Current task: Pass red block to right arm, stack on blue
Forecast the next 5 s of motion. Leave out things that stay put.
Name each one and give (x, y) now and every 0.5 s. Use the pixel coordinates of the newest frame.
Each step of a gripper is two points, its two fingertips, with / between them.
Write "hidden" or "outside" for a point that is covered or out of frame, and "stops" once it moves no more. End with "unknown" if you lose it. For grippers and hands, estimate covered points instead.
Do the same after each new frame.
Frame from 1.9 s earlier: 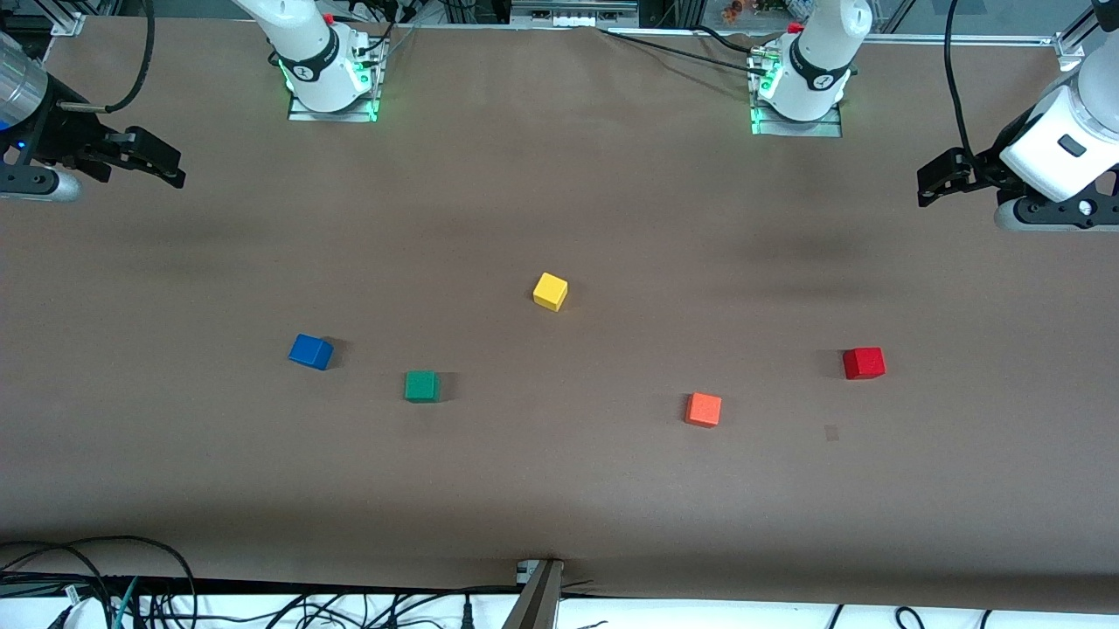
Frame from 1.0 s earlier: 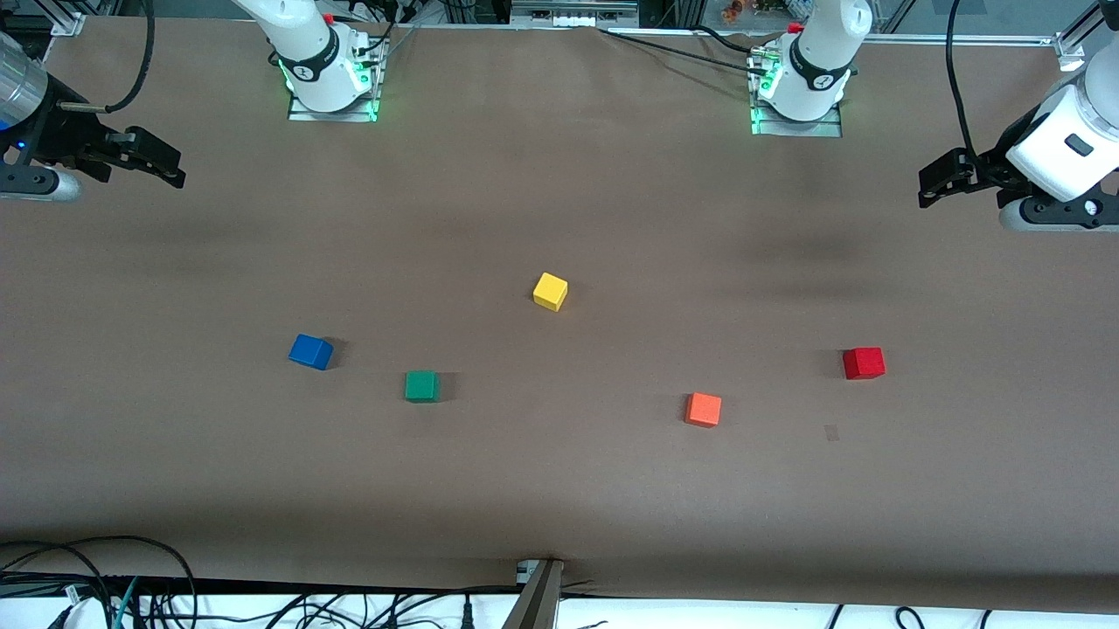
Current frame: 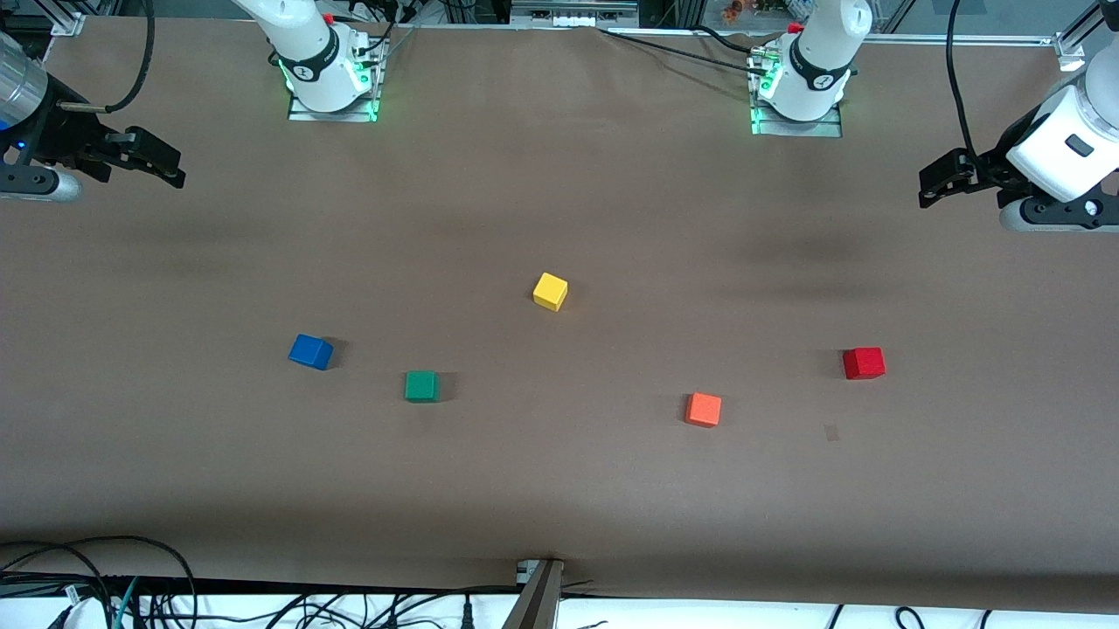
robot's left gripper: (923, 200)/(995, 201) (924, 199)/(995, 200) (922, 202)/(992, 202) (911, 221)/(979, 222) (896, 265)/(956, 264) (866, 311)/(919, 311) (840, 335)/(888, 335) (837, 347)/(883, 346) (842, 360)/(888, 359) (844, 364)/(889, 364) (850, 364)/(877, 365)

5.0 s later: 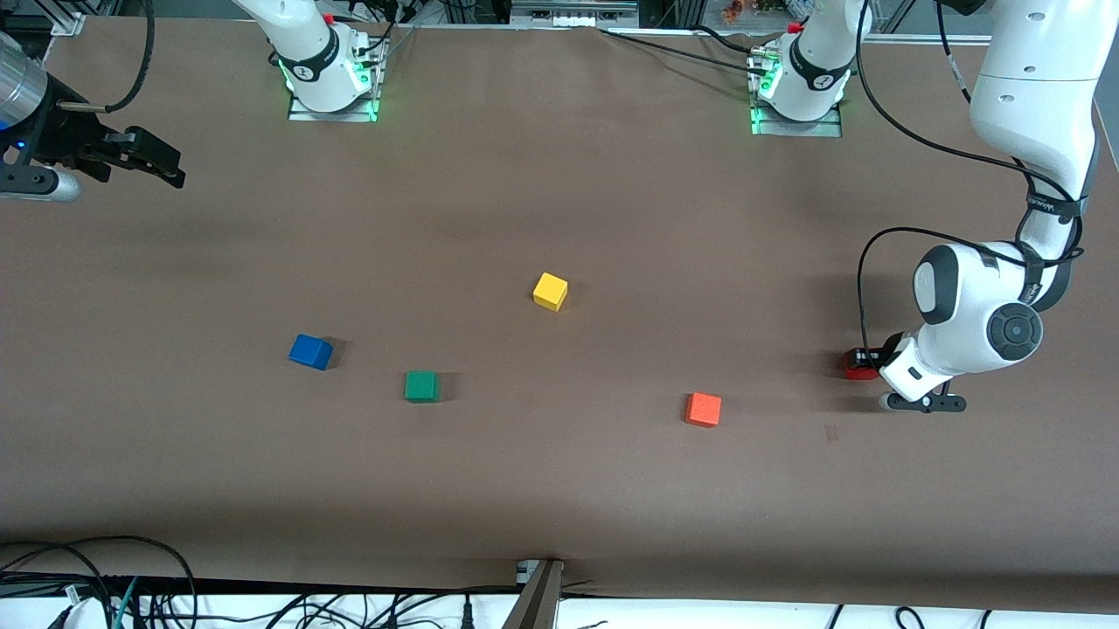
red block: (864, 363) (870, 368) (885, 362) (899, 355) (875, 331) (835, 327) (780, 317) (695, 302) (609, 292) (546, 288) (522, 281)
robot's left gripper: (850, 364)/(877, 365) (857, 366)/(884, 373) (880, 360)/(906, 377) (896, 344)/(921, 367) (866, 313)/(886, 342) (829, 309)/(842, 341) (779, 298)/(784, 332) (708, 283)/(704, 320) (609, 281)/(603, 317) (544, 272)/(541, 310) (527, 266)/(524, 304)
robot's right gripper: (111, 176)/(178, 181) (111, 176)/(178, 181) (111, 176)/(178, 181) (111, 176)/(178, 181) (111, 176)/(179, 181) (111, 177)/(179, 182) (142, 206)/(200, 210) (248, 260)/(282, 270) (390, 287)/(414, 304) (481, 285)/(502, 295) (497, 295)/(511, 298)

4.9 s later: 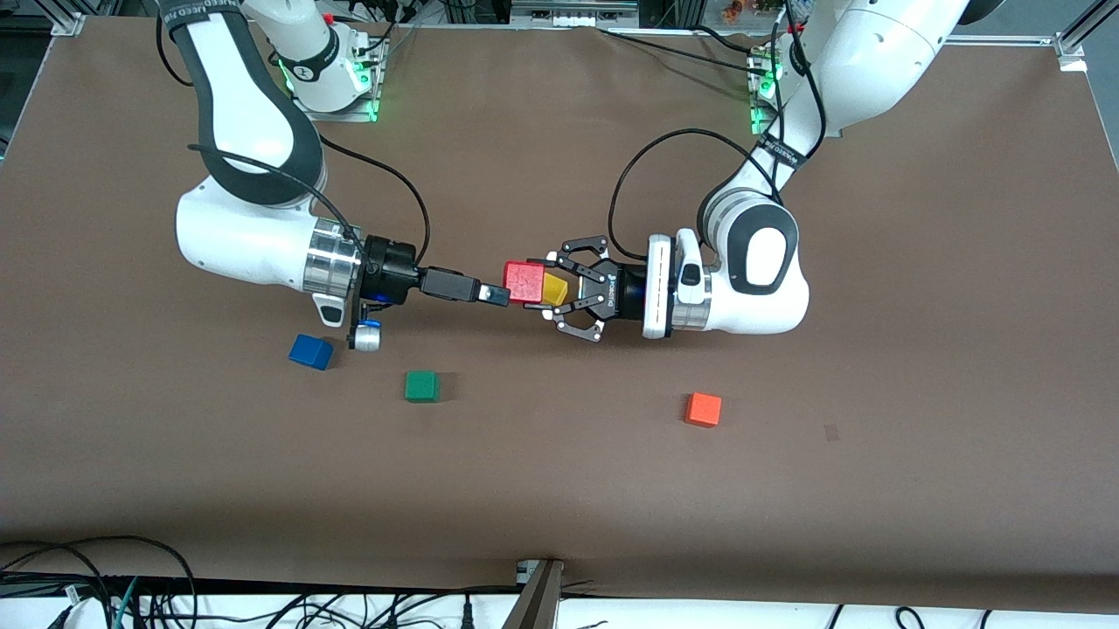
red block: (523, 281) (519, 280) (515, 280) (488, 290) (457, 303) (410, 318) (338, 340) (301, 351) (297, 347) stops
robot's left gripper: (528, 266)/(525, 304) (519, 263)/(516, 301) (518, 264)/(516, 302) (527, 260)/(524, 316) (577, 289)/(578, 354) (657, 291)/(652, 355) (780, 286)/(774, 349) (900, 260)/(922, 325) (950, 220)/(996, 277) (965, 213)/(1021, 265) (950, 203)/(1021, 236)
robot's right gripper: (495, 294)/(509, 298) (512, 289)/(528, 288) (521, 290)/(532, 289) (518, 290)/(528, 288) (478, 309)/(491, 307) (409, 326)/(432, 321) (322, 353)/(350, 347) (289, 361)/(318, 356) (286, 355)/(314, 351) (286, 352)/(314, 348) (268, 354)/(316, 347)

